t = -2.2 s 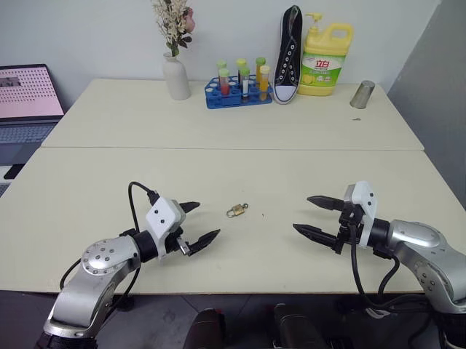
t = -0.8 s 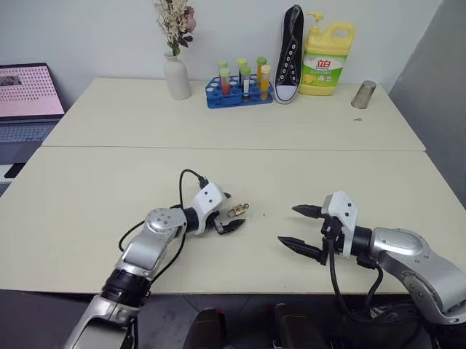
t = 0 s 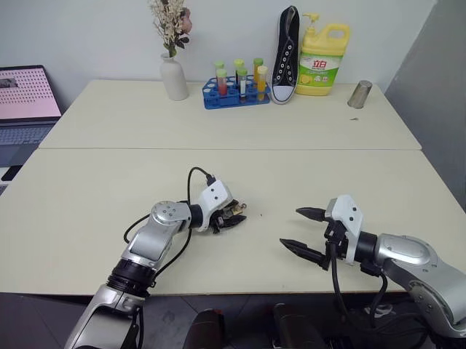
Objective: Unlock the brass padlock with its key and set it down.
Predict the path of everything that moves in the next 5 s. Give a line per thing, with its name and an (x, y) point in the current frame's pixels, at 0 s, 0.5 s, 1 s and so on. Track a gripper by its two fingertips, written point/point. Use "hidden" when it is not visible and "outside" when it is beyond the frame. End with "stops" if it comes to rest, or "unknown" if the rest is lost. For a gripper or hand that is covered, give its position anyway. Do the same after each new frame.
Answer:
brass padlock: (234, 211) (241, 207) (252, 204) (250, 207) (247, 208) (247, 210) (249, 212) (250, 213) (248, 213) stops
small metal key: (243, 207) (253, 206) (266, 204) (263, 207) (260, 208) (261, 210) (263, 212) (263, 214) (261, 213) stops
left gripper: (239, 202)/(247, 217) (249, 201)/(252, 213) (264, 197)/(262, 210) (261, 200)/(260, 212) (259, 201)/(257, 212) (259, 203)/(258, 214) (261, 205)/(259, 217) (262, 207)/(260, 218) (260, 206)/(258, 217) stops
right gripper: (296, 210)/(280, 239) (298, 207)/(281, 236) (294, 202)/(279, 228) (278, 198)/(266, 218) (264, 204)/(259, 213) (260, 209)/(259, 212) (261, 212)/(260, 215) (262, 213)/(261, 217) (261, 212)/(259, 217) (264, 202)/(257, 218) (262, 198)/(253, 218)

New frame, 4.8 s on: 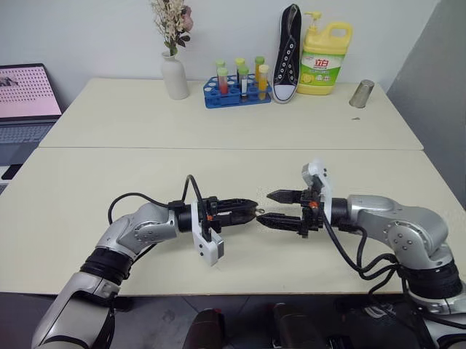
brass padlock: (246, 211) hidden hidden hidden (253, 202) (258, 203) (255, 207) stops
left gripper: (258, 204)/(256, 216) (258, 203)/(256, 215) (259, 203)/(257, 215) (255, 200)/(255, 218) (246, 189)/(250, 222) (242, 182)/(242, 184) (257, 199)/(256, 203) (252, 206)/(252, 209) (253, 206)/(253, 209) (247, 190)/(246, 193) (251, 200)/(250, 203)
right gripper: (267, 196)/(256, 218) (255, 201)/(248, 218) (252, 205)/(248, 214) (253, 205)/(251, 212) (258, 203)/(256, 208) (263, 204)/(261, 209) (260, 207)/(258, 212) stops

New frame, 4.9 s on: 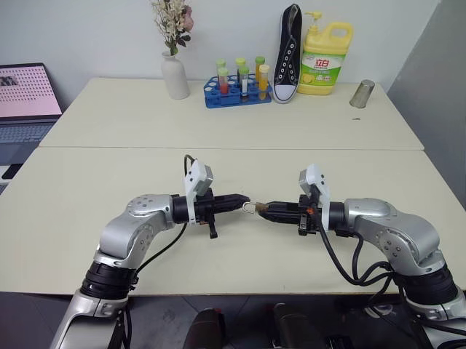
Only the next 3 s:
brass padlock: (254, 208) (254, 207) (256, 205) (255, 205) (256, 207) (257, 217) (256, 224)
left gripper: (250, 198)/(250, 201) (254, 208)/(253, 211) (255, 204)/(254, 207) (253, 209)/(252, 211) (257, 198)/(256, 201) (240, 207)/(239, 230) (227, 213)/(226, 252)
right gripper: (260, 207)/(258, 213) (260, 207)/(258, 213) (259, 207)/(258, 212) (259, 207)/(258, 213) (260, 208)/(258, 214) (261, 220)/(259, 226) (259, 228)/(257, 233)

